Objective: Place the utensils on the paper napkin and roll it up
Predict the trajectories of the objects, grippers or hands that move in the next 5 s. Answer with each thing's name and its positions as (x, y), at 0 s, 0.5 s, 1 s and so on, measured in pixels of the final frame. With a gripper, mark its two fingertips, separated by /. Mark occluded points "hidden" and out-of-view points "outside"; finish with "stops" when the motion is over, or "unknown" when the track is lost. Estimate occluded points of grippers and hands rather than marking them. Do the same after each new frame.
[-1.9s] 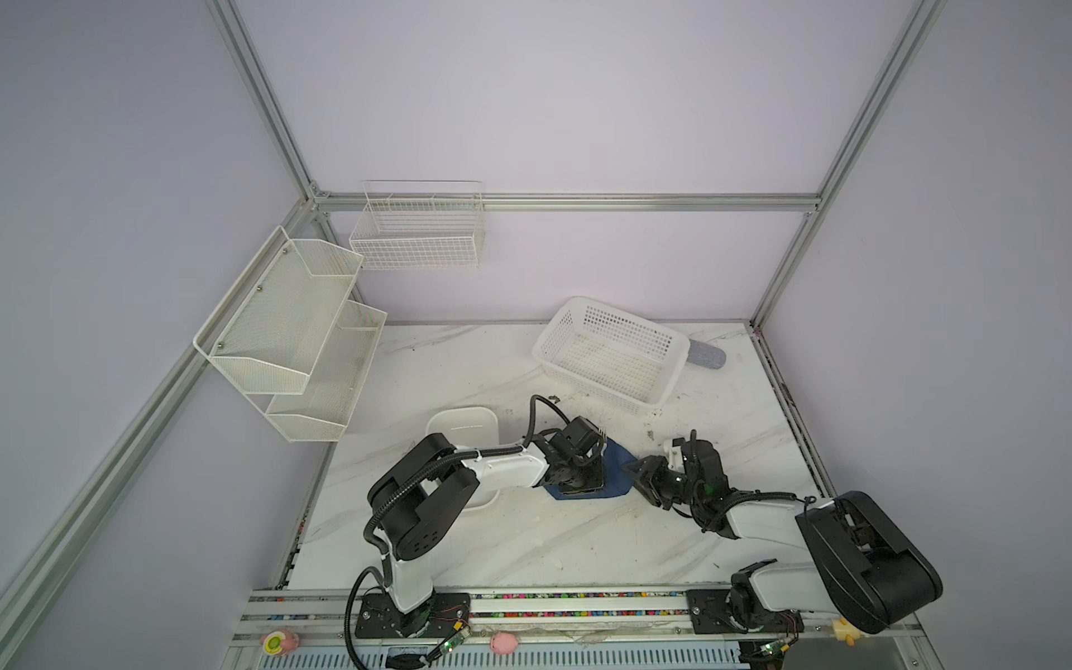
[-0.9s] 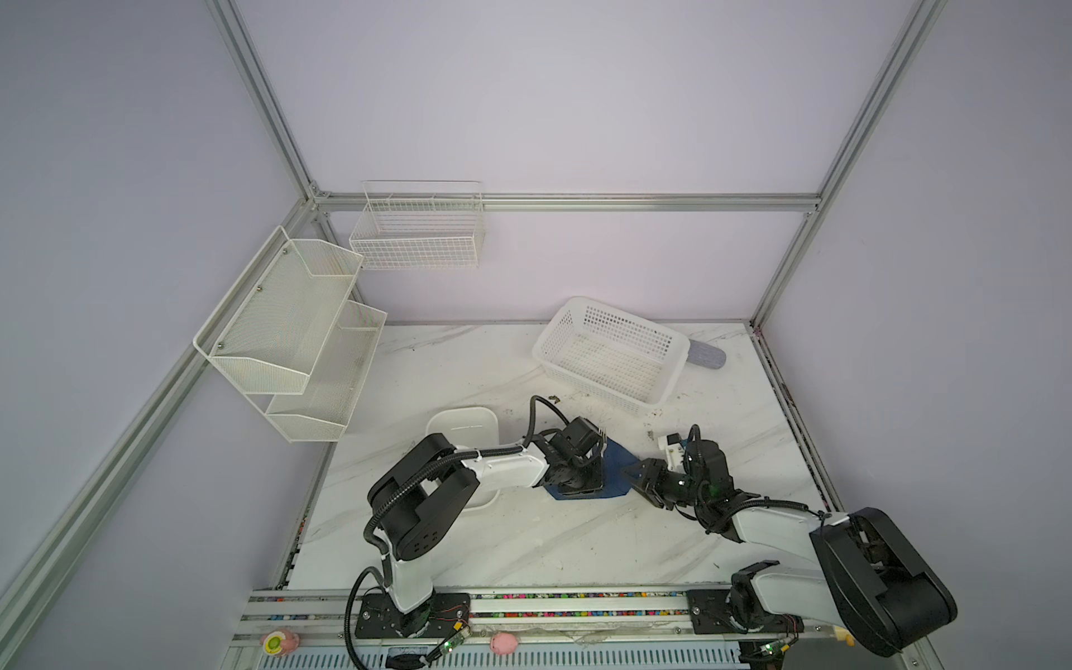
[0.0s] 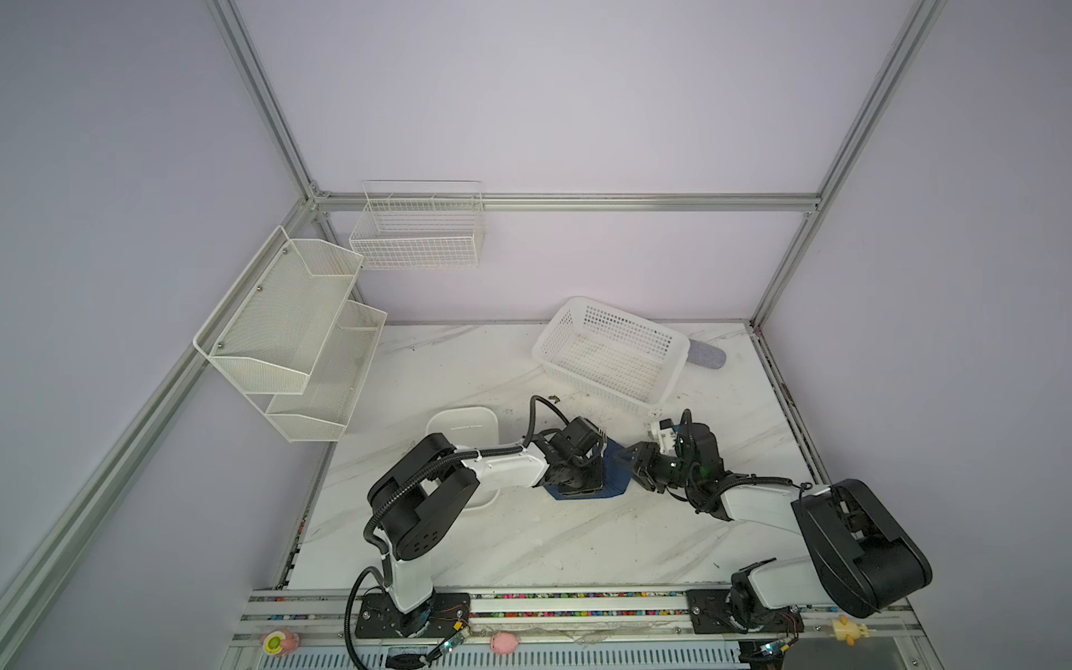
left gripper: (591, 484)/(596, 474) (591, 484)/(596, 474) (591, 484)/(596, 474) (592, 483)/(597, 473) (592, 482)/(597, 472) (593, 481)/(598, 471) (593, 479)/(596, 469) (580, 474)/(582, 465) (571, 464)/(573, 455) (571, 464)/(572, 456) (566, 475)/(568, 468)
right gripper: (623, 459)/(628, 451) (625, 458)/(630, 450) (626, 457)/(631, 449) (623, 459)/(627, 451) (618, 461)/(622, 454) (614, 464)/(617, 457) (606, 464)/(610, 457) (598, 467)/(601, 460) stops

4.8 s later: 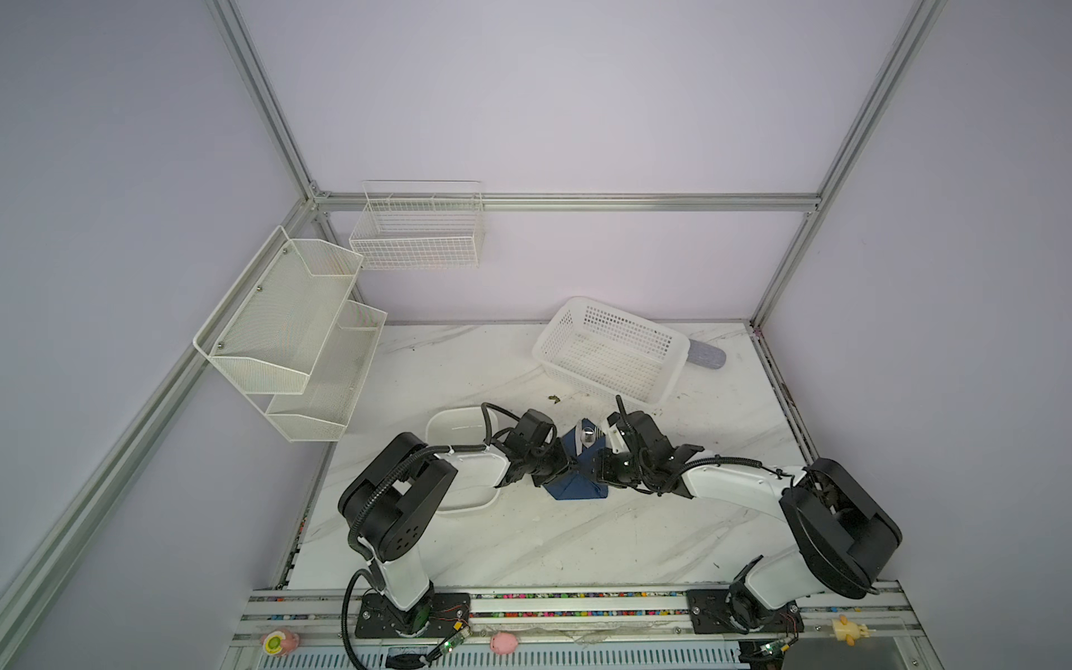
right gripper: (593, 471)/(596, 464) (604, 467)/(607, 455) (608, 473)/(611, 465) (605, 478)/(609, 471) (599, 485)/(602, 478) (590, 492)/(595, 486) stops

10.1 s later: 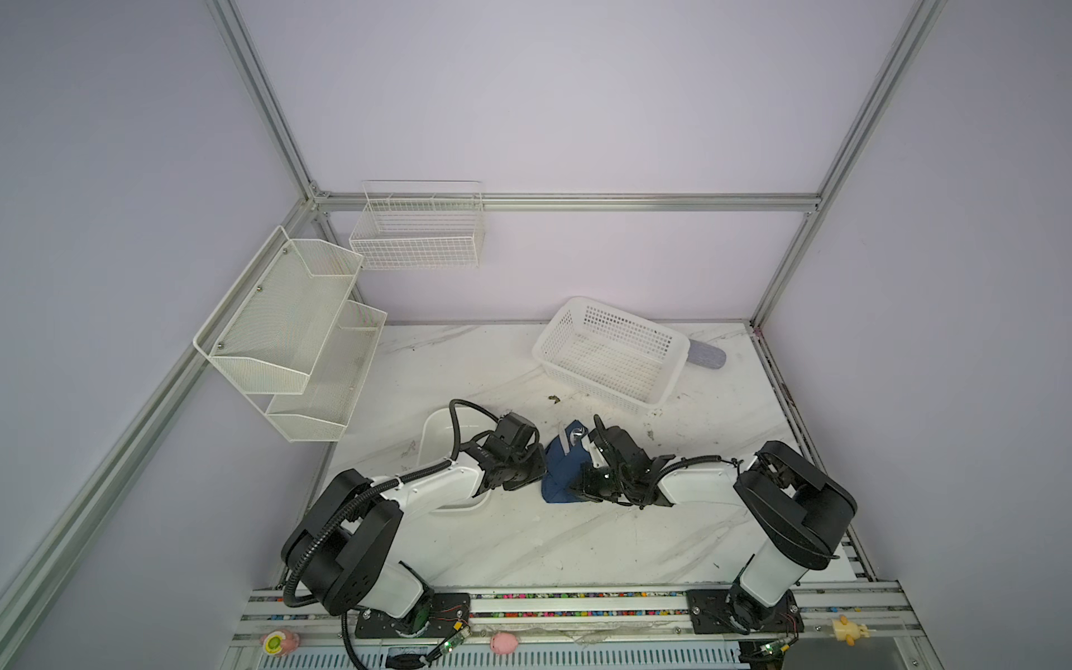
blue paper napkin: (569, 466) (574, 464) (578, 464) (579, 462) (582, 462) (583, 462) (585, 462) stops
left gripper: (541, 474)/(544, 467) (554, 464)/(556, 457) (566, 461)/(568, 454) (572, 460)/(573, 454) (587, 459)/(588, 452) (589, 459)/(591, 453) (596, 461)/(597, 454) stops
right gripper: (571, 489)/(574, 482) (571, 489)/(574, 482) (571, 489)/(574, 482) (577, 488)/(581, 481) (583, 489)/(586, 482) (590, 488)/(593, 481) (590, 490)/(593, 482) (590, 492)/(593, 484) (599, 488)/(603, 480) (597, 483)/(600, 474) (596, 480)/(600, 471)

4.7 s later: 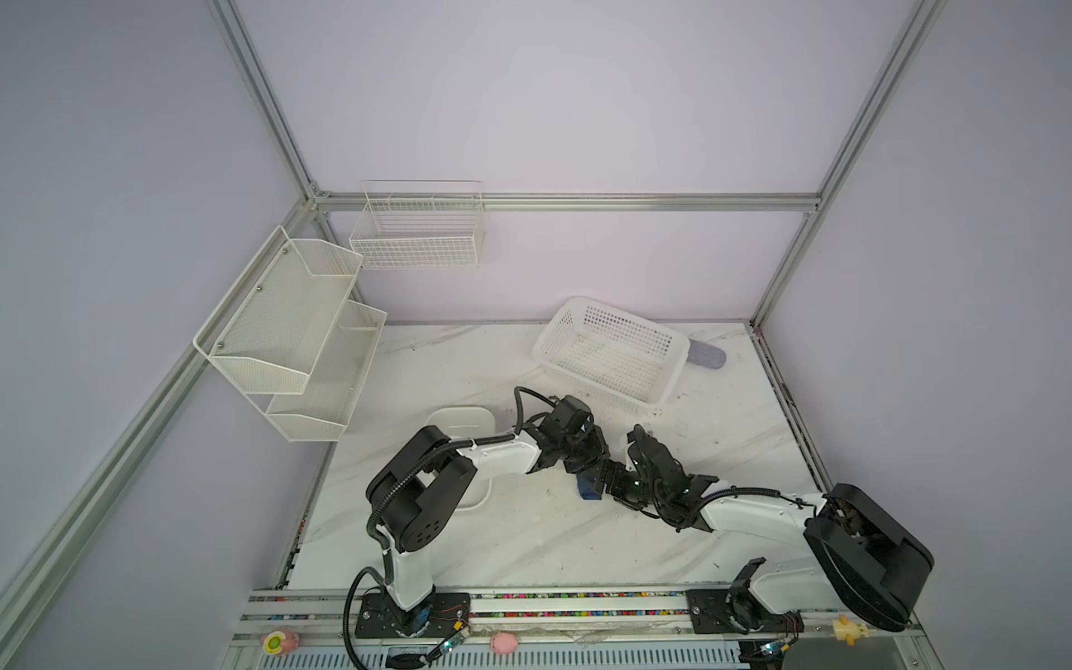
left gripper: (603, 464)/(605, 457) (603, 464)/(605, 456) (604, 464)/(607, 454) (603, 462)/(609, 450) (592, 449)/(600, 437) (581, 449)/(592, 435) (578, 459)/(590, 442) (580, 463)/(591, 447) stops

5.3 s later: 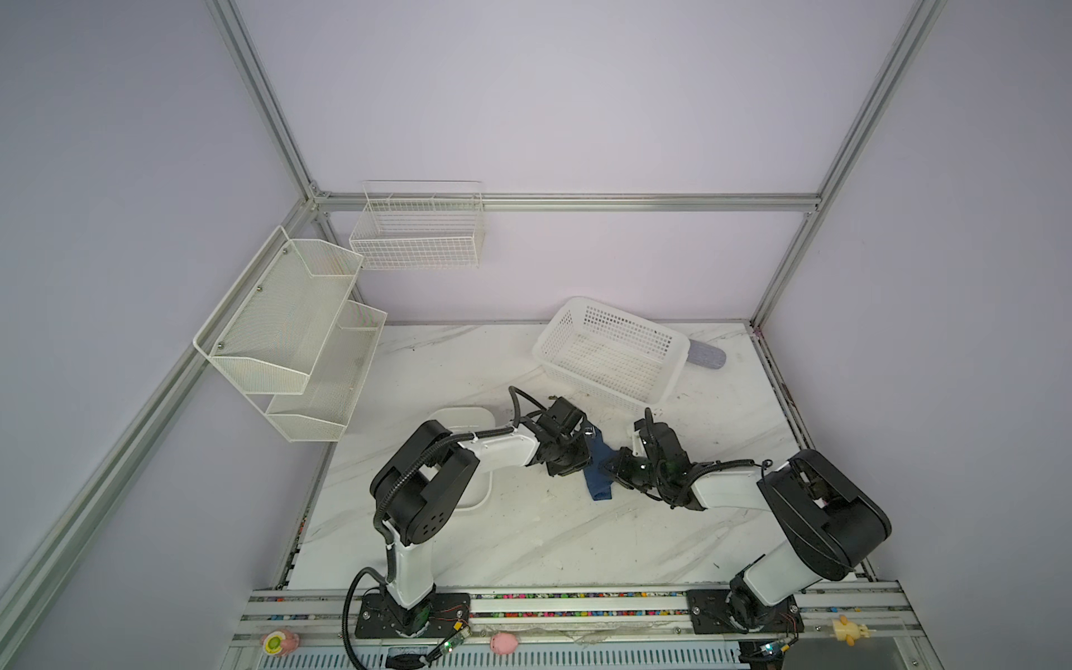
left gripper: (583, 469)/(593, 452) (589, 479)/(598, 463) (596, 488)/(603, 474) (599, 494)/(605, 480) (594, 494)/(601, 480) (588, 498)/(595, 484) (588, 499)/(595, 486) (590, 499)/(596, 486) (598, 496)/(603, 483) (591, 486)/(596, 472) (578, 472)/(581, 459)

